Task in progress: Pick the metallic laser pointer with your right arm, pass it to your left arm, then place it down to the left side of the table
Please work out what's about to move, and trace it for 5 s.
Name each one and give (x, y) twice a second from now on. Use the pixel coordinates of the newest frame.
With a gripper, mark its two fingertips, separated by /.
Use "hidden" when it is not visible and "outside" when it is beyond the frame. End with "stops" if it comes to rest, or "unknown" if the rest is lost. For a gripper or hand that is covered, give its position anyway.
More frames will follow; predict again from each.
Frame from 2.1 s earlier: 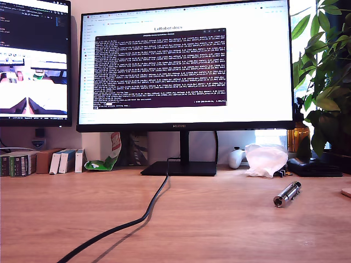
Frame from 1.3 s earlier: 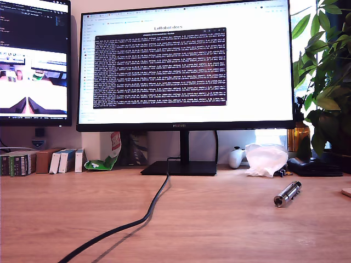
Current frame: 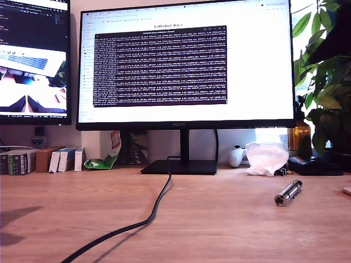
metallic laser pointer: (288, 193) (288, 193) (288, 193) (288, 193) (301, 192) (315, 194) (283, 171) (199, 111) (154, 71) (118, 36) (83, 1)
right gripper: (304, 65)/(307, 66) (296, 131)/(301, 134) (287, 157)/(301, 164) (279, 183)/(301, 195) (282, 195)/(300, 205) (284, 198)/(297, 205) (252, 168)/(261, 174) (173, 95)/(179, 97) outside outside outside

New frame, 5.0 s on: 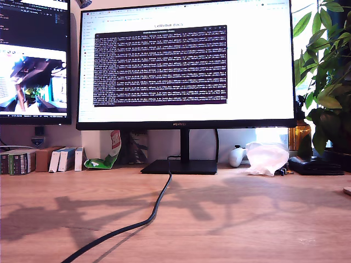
metallic laser pointer: (83, 1) (80, 3) (78, 9) (63, 39) (34, 60) (28, 62) (23, 81) (19, 121) (20, 147) (25, 162) (27, 169)
left gripper: outside outside outside (79, 33)/(71, 38) (50, 76)/(45, 75) (44, 83)/(40, 81) (34, 105)/(29, 103) (16, 151)/(13, 146) (10, 174)/(6, 168) (17, 185)/(13, 179) (24, 189)/(20, 183)
right gripper: outside outside outside outside (151, 6)/(156, 9) (162, 8)/(166, 11) outside (317, 28)/(320, 30) (316, 41)/(319, 44) (313, 41)/(317, 44) (313, 42)/(316, 45)

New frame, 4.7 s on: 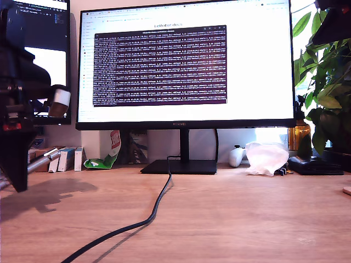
metallic laser pointer: (27, 170) (27, 168) (27, 172) (28, 185) (29, 199) stops
left gripper: (22, 191)/(18, 185) (26, 188)/(21, 182) (27, 190)/(22, 184) (22, 192)/(13, 185) (16, 194)/(4, 186) (30, 179)/(23, 173) (48, 123)/(44, 120) (47, 81)/(42, 80) outside outside outside
right gripper: (313, 42)/(316, 45) (313, 42)/(316, 45) (313, 42)/(316, 45) (312, 42)/(316, 45) (312, 42)/(315, 45) (310, 34)/(314, 37) outside outside outside outside outside

